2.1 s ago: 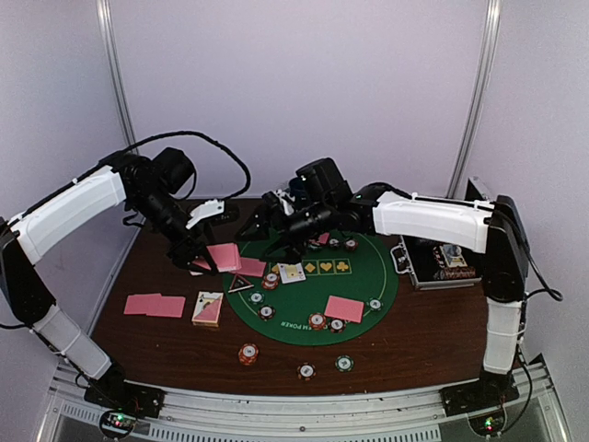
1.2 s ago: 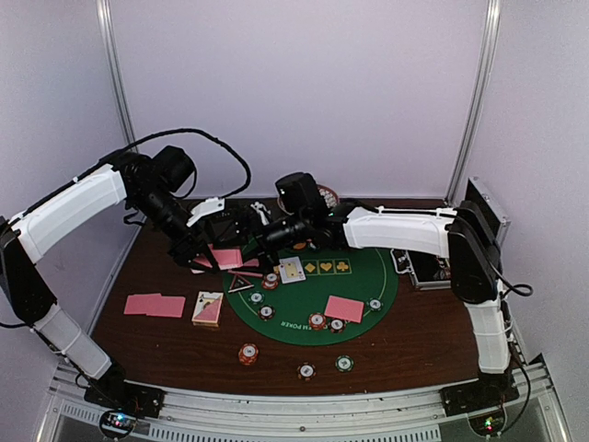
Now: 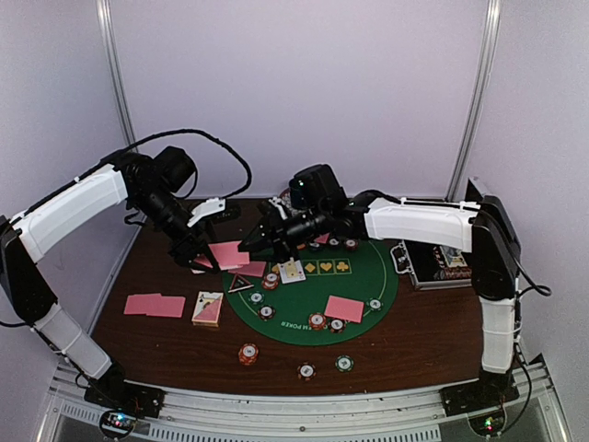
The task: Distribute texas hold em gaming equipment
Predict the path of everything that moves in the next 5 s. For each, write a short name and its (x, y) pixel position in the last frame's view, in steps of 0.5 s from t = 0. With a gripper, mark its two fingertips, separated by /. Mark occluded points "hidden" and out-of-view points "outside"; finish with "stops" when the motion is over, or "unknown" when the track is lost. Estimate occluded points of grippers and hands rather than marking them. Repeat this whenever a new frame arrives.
pink-backed playing card: (228, 253) (228, 253) (227, 250) (239, 239) (274, 229) (289, 249) (301, 266) hidden (306, 267) stops
robot's right gripper: (241, 249)/(247, 257) (244, 245)/(246, 248) (239, 241)/(243, 249) (244, 245)/(244, 245) (293, 218)/(293, 218) (308, 244)/(308, 244) (304, 252)/(304, 252) (304, 280)/(307, 257) (299, 244)/(323, 214) (281, 223)/(311, 218) (242, 227)/(265, 250)

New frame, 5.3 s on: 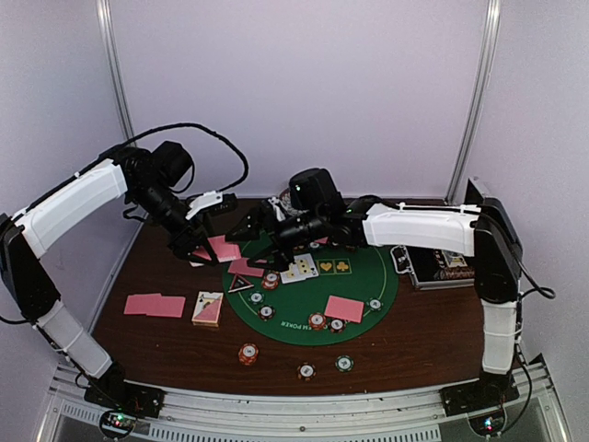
pink-backed playing card: (218, 249) (218, 249) (219, 249) (220, 248) (220, 248) (224, 247) (226, 246) (230, 243) (262, 231) (311, 238) (310, 267)
robot's right gripper: (228, 238)/(248, 263) (214, 239)/(230, 264) (223, 245)/(234, 261) (232, 243)/(244, 261) (217, 245)/(230, 265) (227, 247)/(238, 261) (238, 242)/(243, 249) (240, 240)/(240, 240) (277, 220)/(277, 220) (320, 237)/(320, 237) (317, 256)/(317, 256)

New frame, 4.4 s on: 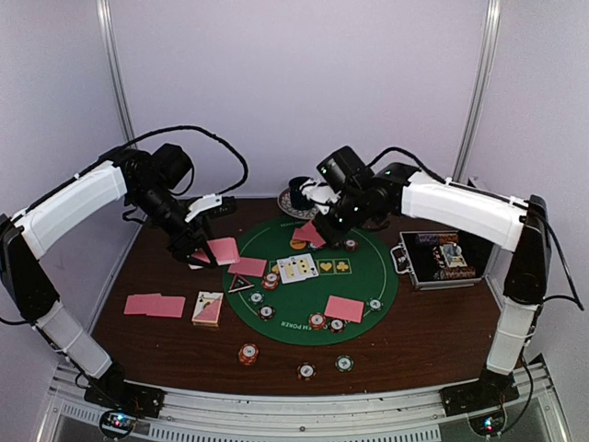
pink-backed playing card: (311, 233) (310, 267) hidden hidden (318, 267) stops
robot's right gripper: (319, 230)/(319, 230) (318, 255)/(318, 255) (316, 275)/(318, 253) (308, 246)/(328, 214) (281, 227)/(314, 219) (238, 225)/(262, 243) (223, 241)/(244, 262) (217, 245)/(235, 265) (234, 244)/(244, 259) (228, 238)/(242, 258) (223, 245)/(234, 259)

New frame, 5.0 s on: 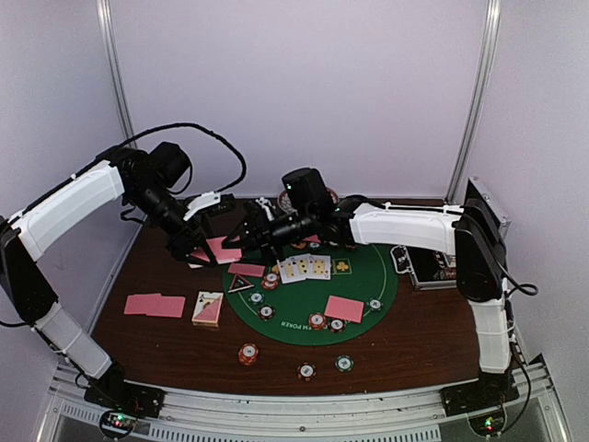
pink-backed playing card: (220, 249) (225, 248) (226, 247) (251, 249) (293, 253) (334, 258) (334, 263) stops
robot's right gripper: (224, 246)/(234, 260) (236, 248)/(241, 254) (243, 244)/(243, 244) (258, 236)/(258, 236) (304, 226)/(304, 226) (344, 254)/(344, 254) (346, 254)/(359, 262) (277, 231)/(300, 246) (225, 242)/(246, 262) (212, 248)/(231, 269) (226, 251)/(239, 267)

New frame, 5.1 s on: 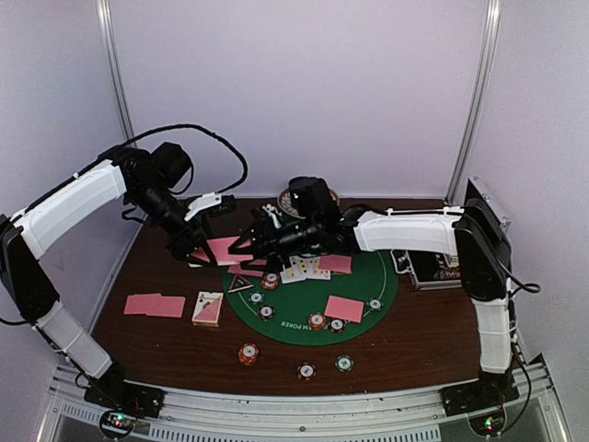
pink-backed card deck: (214, 252) (214, 252) (215, 251) (215, 250) (215, 251) (212, 255) (209, 259) (199, 265) (177, 286) (176, 293) (175, 299)
pink-backed playing card: (230, 250) (236, 247) (231, 241) (232, 241) (234, 236) (276, 240) (317, 243) (337, 258) (340, 265) stops
robot's left gripper: (214, 247)/(215, 264) (215, 248)/(215, 265) (216, 247)/(216, 264) (216, 247)/(216, 264) (216, 246)/(216, 263) (214, 252)/(214, 269) (210, 255)/(211, 272) (199, 261)/(200, 277) (174, 280)/(176, 297) (167, 298)/(169, 315) (168, 294)/(171, 319)
robot's right gripper: (231, 252)/(243, 266) (239, 251)/(247, 262) (236, 239)/(242, 254) (235, 232)/(242, 245) (239, 239)/(239, 239) (273, 230)/(273, 230) (328, 242)/(328, 242) (342, 262)/(342, 262) (343, 263)/(357, 271) (337, 245)/(363, 257) (346, 238)/(374, 250)

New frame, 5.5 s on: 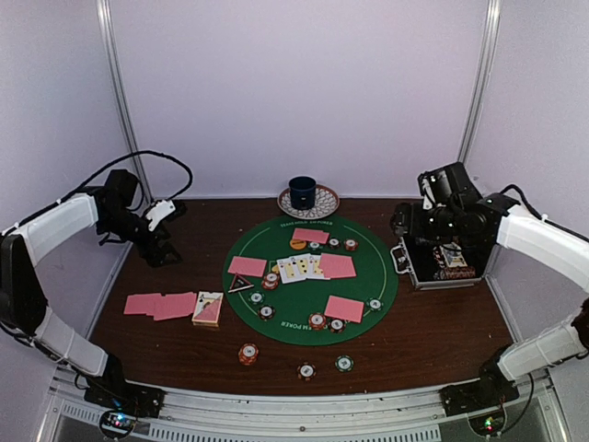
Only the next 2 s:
robot's left gripper: (169, 238)/(181, 261) (173, 247)/(194, 260) (164, 250)/(188, 260) (151, 257)/(178, 265) (149, 252)/(177, 260)
robot's right gripper: (390, 223)/(424, 228) (452, 236)/(485, 241) (459, 243)/(491, 250) (444, 240)/(476, 243) (444, 240)/(475, 243)

